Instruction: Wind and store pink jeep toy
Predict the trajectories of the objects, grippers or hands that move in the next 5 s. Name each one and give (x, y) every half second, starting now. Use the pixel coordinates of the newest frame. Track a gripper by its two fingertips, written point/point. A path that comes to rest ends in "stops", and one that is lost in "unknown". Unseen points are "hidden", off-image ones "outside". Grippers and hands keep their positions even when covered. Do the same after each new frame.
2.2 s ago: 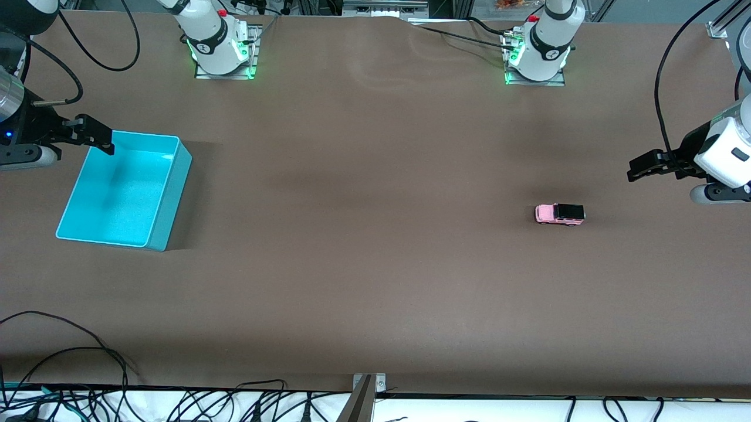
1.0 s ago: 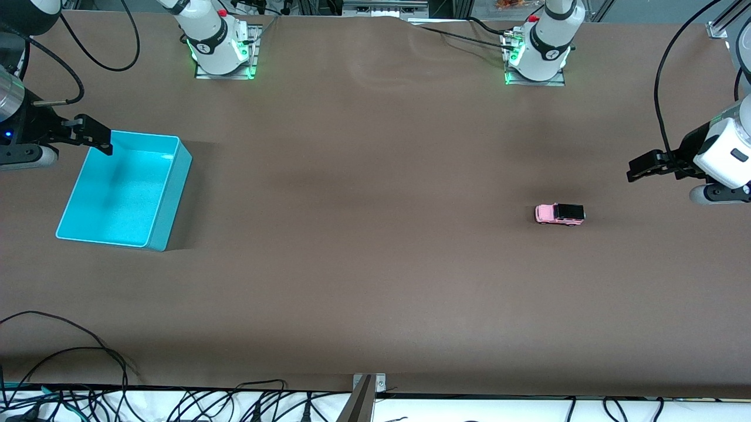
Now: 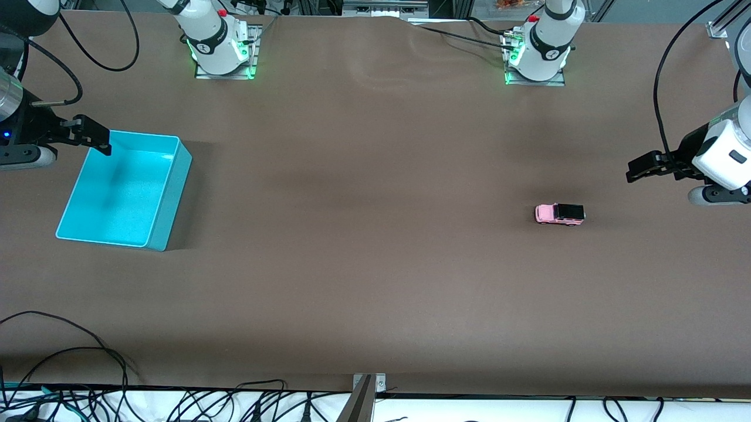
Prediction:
robot's left gripper: (630, 177)/(674, 175) (630, 177)/(674, 175) (630, 177)/(674, 175) (630, 177)/(674, 175) (630, 177)/(674, 175) (630, 177)/(674, 175) (630, 177)/(673, 175) (640, 180)/(683, 174) (635, 198)/(664, 172) (617, 219)/(631, 184) (586, 229)/(589, 195)
robot's right gripper: (60, 155)/(108, 151) (60, 155)/(109, 151) (61, 156)/(110, 151) (62, 156)/(112, 151) (64, 157)/(114, 151) (68, 159)/(117, 153) (66, 159)/(115, 153) (68, 159)/(117, 153) (82, 159)/(128, 151) stops

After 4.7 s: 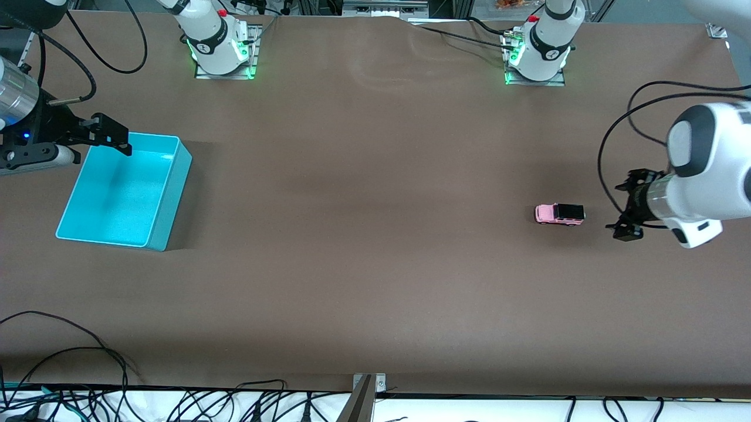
pink toy jeep: (560, 215) (560, 215) (560, 215) (560, 215) (544, 214) (529, 214) (514, 213) (557, 218) (589, 222) (589, 223) (570, 219)
robot's left gripper: (608, 226)/(616, 190) (579, 229)/(580, 197) (567, 227)/(564, 198) (564, 221)/(562, 205) (536, 228)/(534, 212) (504, 219)/(504, 203) (517, 220)/(517, 205) (565, 227)/(564, 211) (594, 229)/(593, 213) (612, 242)/(610, 211) (643, 223)/(649, 188)

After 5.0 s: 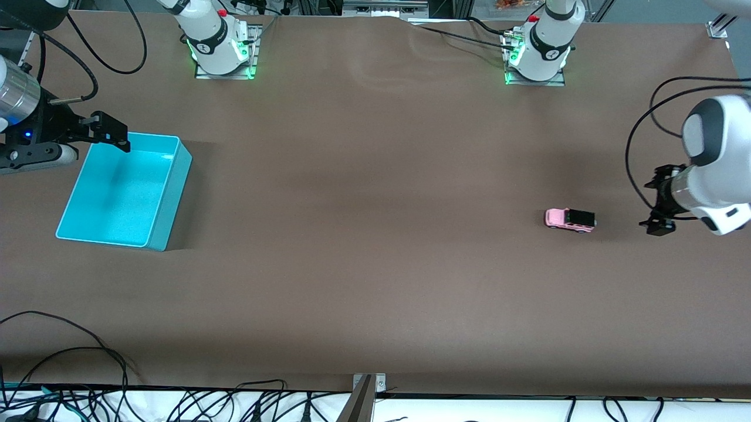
pink toy jeep: (570, 219) (511, 210) (451, 200) (387, 189) (306, 176) (237, 163) (210, 158) stops
robot's left gripper: (643, 223)/(649, 188) (669, 231)/(693, 199) (686, 227)/(734, 217) (663, 205)/(713, 208) (664, 193)/(711, 196) stops
robot's right gripper: (80, 155)/(127, 148) (80, 155)/(126, 148) (80, 155)/(126, 148) (80, 155)/(126, 149) (79, 155)/(125, 149) (77, 155)/(124, 149) (80, 156)/(126, 152) (82, 159)/(128, 156) (99, 169)/(141, 166) (129, 193)/(168, 190) (172, 199)/(205, 197)

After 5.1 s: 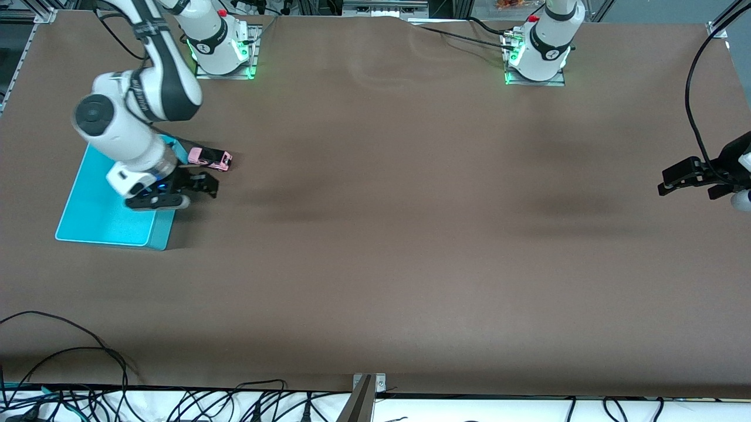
robot's right gripper: (181, 196)/(214, 195) (197, 174)/(226, 181) (201, 146)/(220, 166) (201, 148)/(209, 175) (208, 151)/(211, 178) (212, 150)/(214, 177) (213, 150)/(214, 177) (218, 148)/(218, 175) (224, 142)/(224, 170) (225, 143)/(225, 165) (219, 150)/(221, 167)

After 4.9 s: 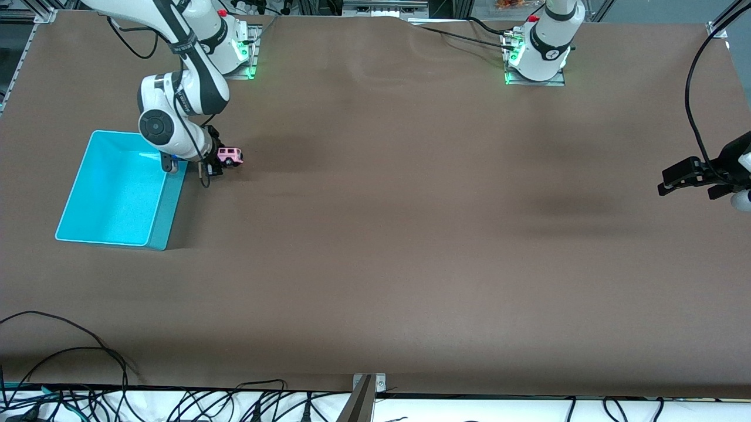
pink toy jeep: (224, 156) (221, 157) (211, 157) (182, 154) (141, 149) (117, 151) hidden hidden hidden hidden (146, 171)
turquoise plastic bin: (122, 190) (122, 190) (122, 190) (122, 190) (122, 190) (122, 190) (126, 191) (134, 194) (145, 197) stops
robot's right gripper: (221, 147)/(223, 167) (215, 150)/(217, 166) (207, 149)/(210, 166) (179, 146)/(183, 163) (130, 145)/(138, 162) (98, 146)/(112, 159) (106, 154)/(122, 164) (123, 162)/(139, 171) (146, 167)/(171, 179) (138, 170)/(170, 184) (141, 174)/(174, 189)

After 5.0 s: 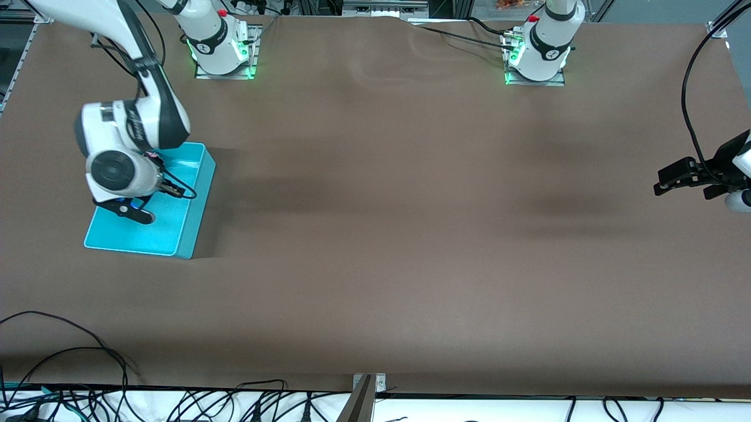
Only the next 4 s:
robot's left gripper: (658, 190)/(704, 194) (658, 190)/(704, 194) (658, 190)/(704, 194) (659, 190)/(706, 194) (659, 190)/(708, 194) (652, 190)/(699, 194) (648, 190)/(696, 194) (649, 185)/(697, 189) (645, 174)/(692, 178)
robot's right gripper: (141, 174)/(174, 189) (110, 164)/(143, 181) (100, 149)/(129, 165) (55, 111)/(92, 119) (38, 101)/(82, 102) (62, 120)/(109, 120) stops

